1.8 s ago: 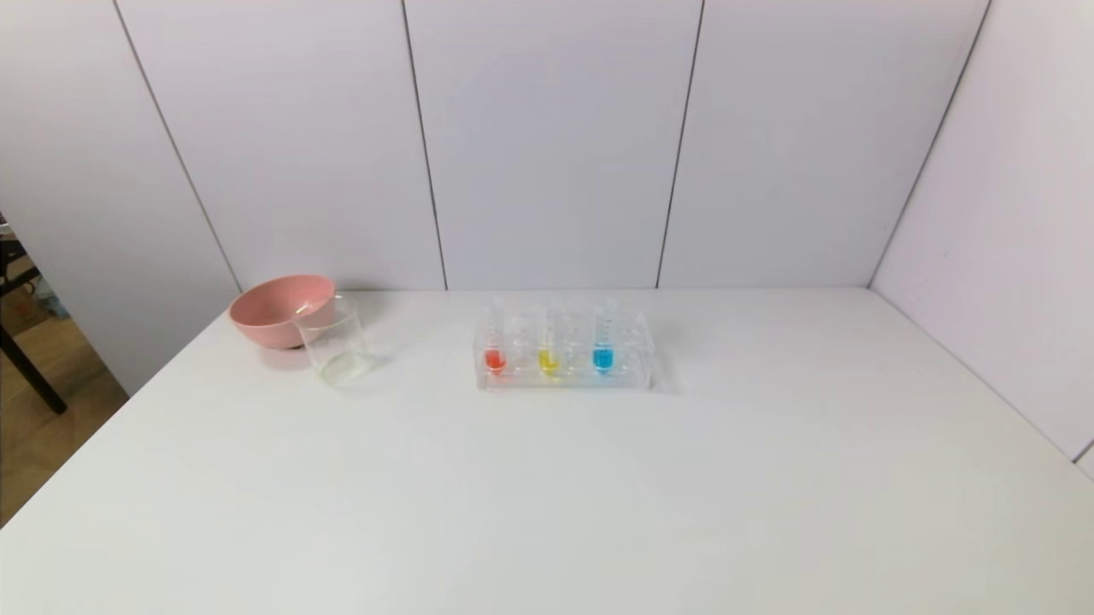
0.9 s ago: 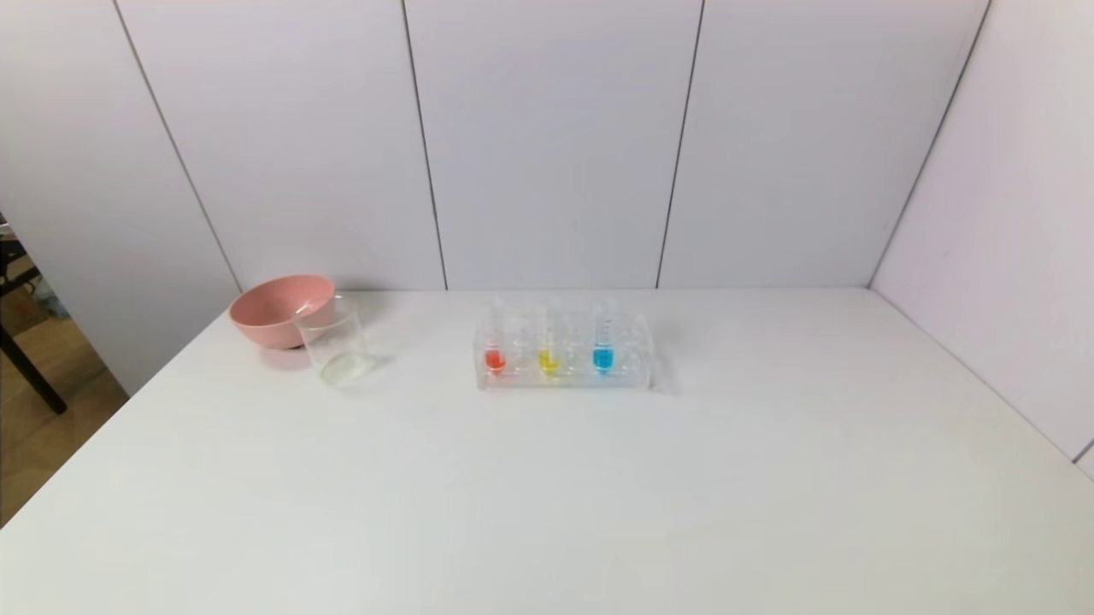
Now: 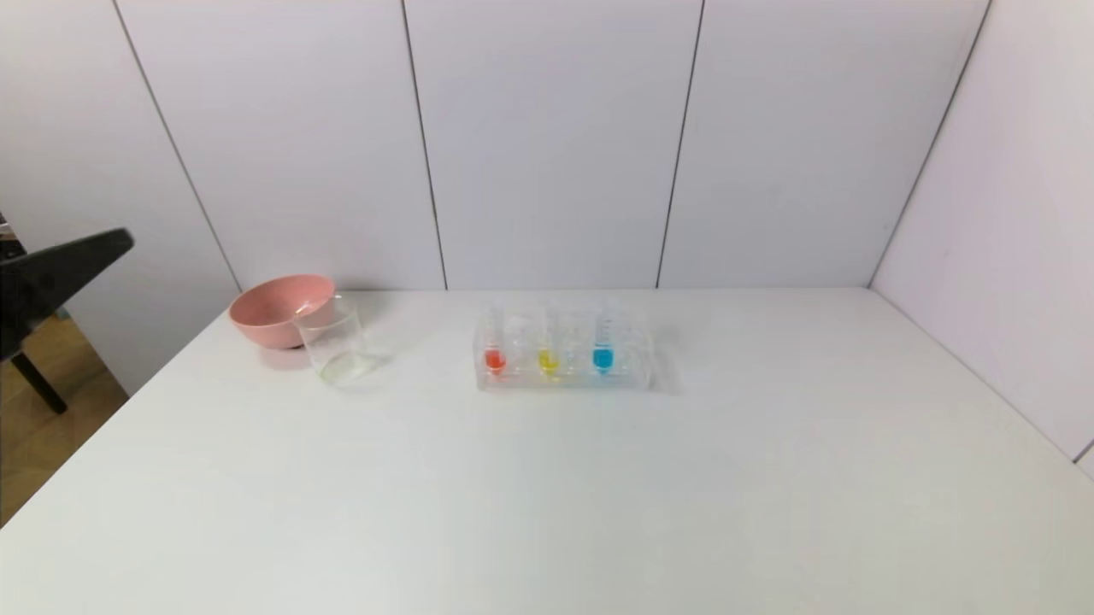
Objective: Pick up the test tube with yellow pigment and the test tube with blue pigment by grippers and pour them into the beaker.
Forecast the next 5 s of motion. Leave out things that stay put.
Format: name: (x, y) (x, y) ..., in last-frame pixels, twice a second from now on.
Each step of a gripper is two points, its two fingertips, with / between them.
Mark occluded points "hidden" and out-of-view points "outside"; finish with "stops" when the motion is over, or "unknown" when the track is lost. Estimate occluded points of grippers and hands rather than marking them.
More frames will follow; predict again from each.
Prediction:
robot's left gripper: outside/(114, 232) (239, 230)/(341, 210) (381, 266)/(474, 257) (446, 297)/(534, 296) (484, 323)/(565, 323) (503, 331)/(578, 332) (503, 322)/(574, 321) (501, 321)/(571, 320) (502, 315)/(572, 314) (498, 304)/(564, 301) (514, 304)/(536, 304)

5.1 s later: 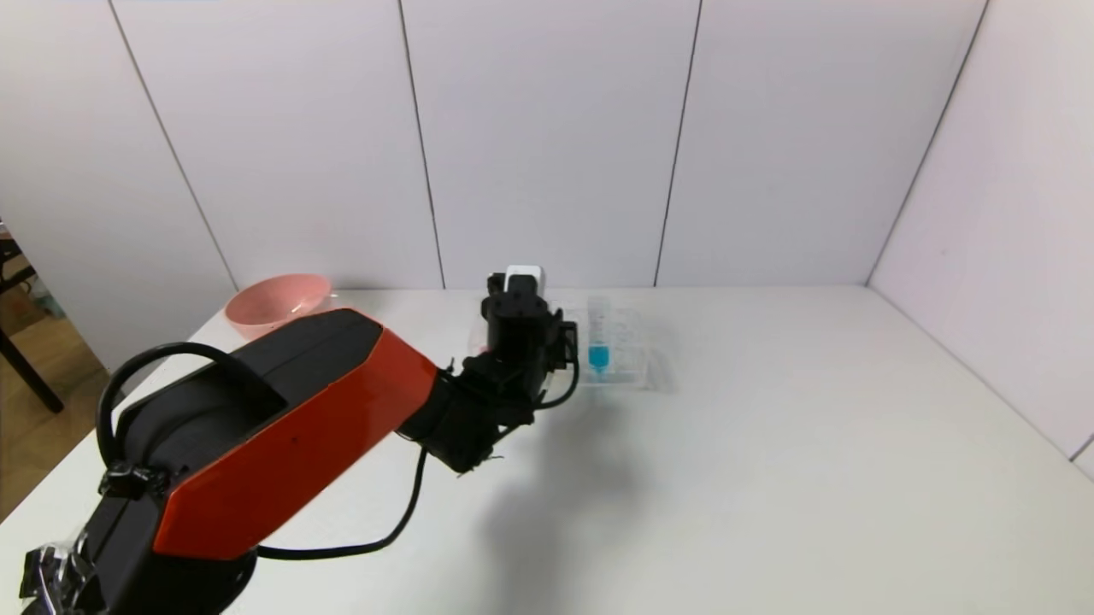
test tube with yellow pigment: hidden hidden hidden hidden hidden hidden hidden (443, 214) (341, 211) (255, 221) (213, 239)
robot's left gripper: (517, 305)/(536, 304) (516, 307)/(535, 307) (516, 306)/(535, 306) (516, 304)/(535, 304) (520, 291)/(540, 291) (524, 268)/(546, 268) (525, 242)/(549, 241) (456, 196)/(482, 195) (306, 179)/(333, 176) (198, 200)/(225, 195) (173, 220)/(200, 215)

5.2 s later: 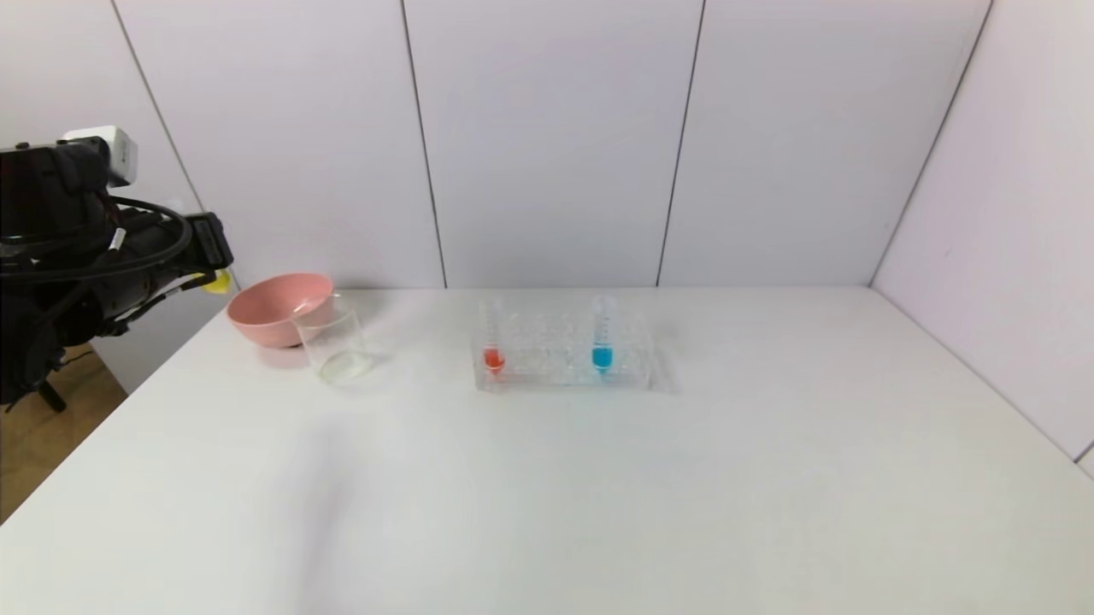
test tube with yellow pigment: (197, 246) (190, 256) (184, 265) (187, 262) (194, 262) (201, 267) (218, 274) (223, 275) (231, 272) (237, 278) (242, 283)
robot's left gripper: (181, 221)/(208, 216) (168, 233)/(195, 228) (168, 242)/(196, 238) (199, 235)/(224, 238) (185, 231)/(206, 242) (206, 239)/(225, 253) (237, 254)/(251, 268) (241, 256)/(252, 273) (255, 254)/(261, 272) (260, 263)/(263, 281) (263, 270)/(266, 288)

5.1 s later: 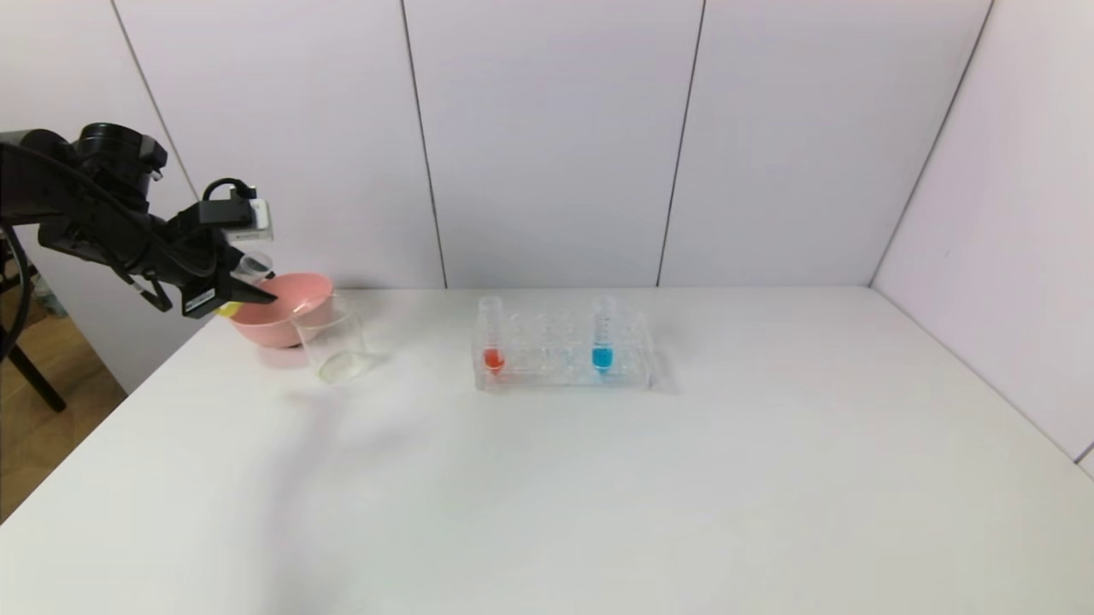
test tube with yellow pigment: (243, 284) (246, 287) (248, 290) (249, 292) (251, 293) (252, 295) (252, 296) stops
robot's left gripper: (264, 271)/(267, 289) (264, 272)/(266, 291) (266, 277)/(266, 296) (267, 279)/(266, 298) (269, 281)/(267, 300) (265, 281)/(263, 300) (268, 285)/(268, 304) (267, 286)/(267, 305) (267, 292)/(265, 311) stops

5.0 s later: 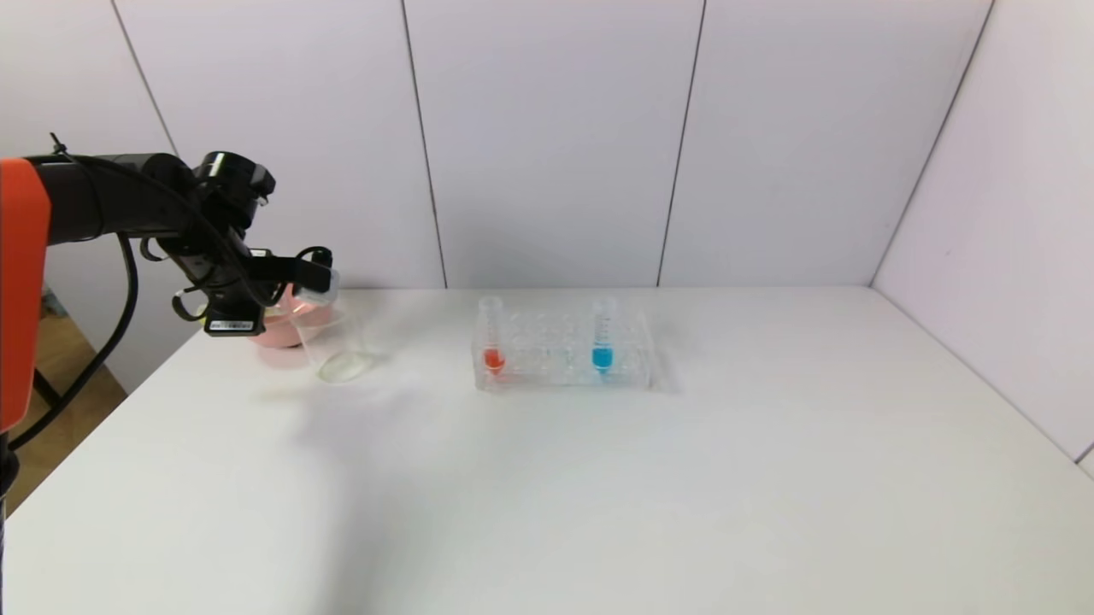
test tube with yellow pigment: (258, 302) (262, 301) (265, 301) (268, 301) (268, 301) (271, 299) (274, 297) (277, 296) (279, 294) stops
robot's left gripper: (263, 298)/(260, 316) (266, 295)/(264, 314) (267, 294)/(264, 313) (266, 294)/(262, 313) (266, 294)/(263, 313) (265, 292)/(262, 311) (266, 288)/(263, 307) (268, 285)/(265, 305) (271, 285)/(267, 304) (273, 284)/(270, 304) (279, 282)/(279, 302)

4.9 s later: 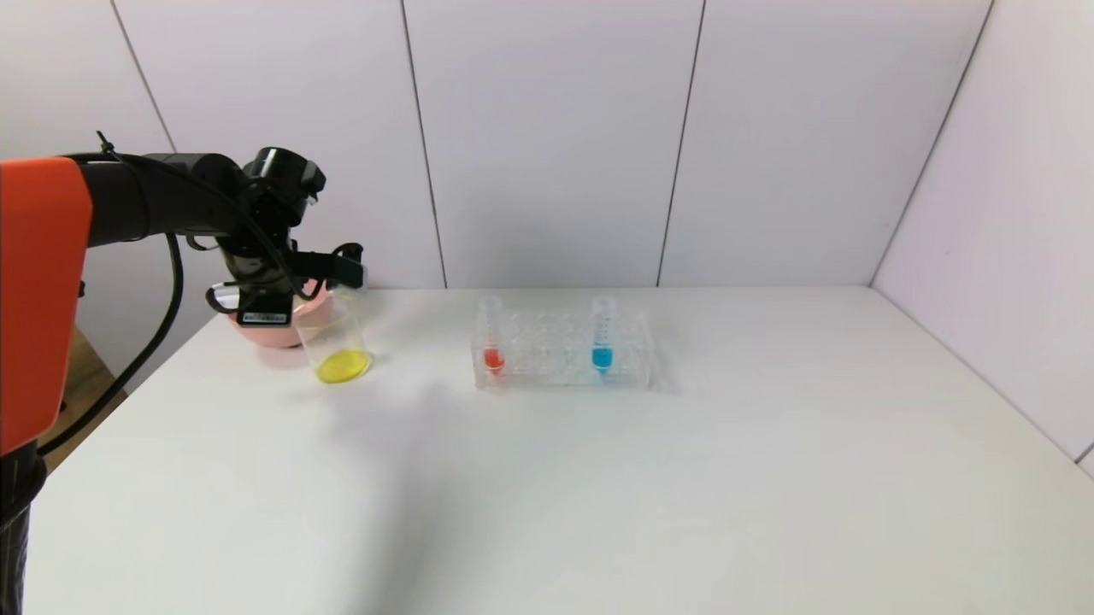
test tube with yellow pigment: (284, 292) (289, 286) (288, 291) (287, 297) (288, 297) (289, 296) (288, 293) (283, 285) (286, 255) (263, 214) (248, 202)
robot's left gripper: (276, 283)/(275, 302) (281, 277)/(282, 296) (278, 287)/(279, 307) (279, 294)/(279, 313) (280, 294)/(280, 313) (280, 292)/(280, 312) (281, 293)/(283, 312) (276, 285)/(284, 302) (288, 245)/(304, 255) (251, 186)/(272, 190) (251, 179)/(271, 181)

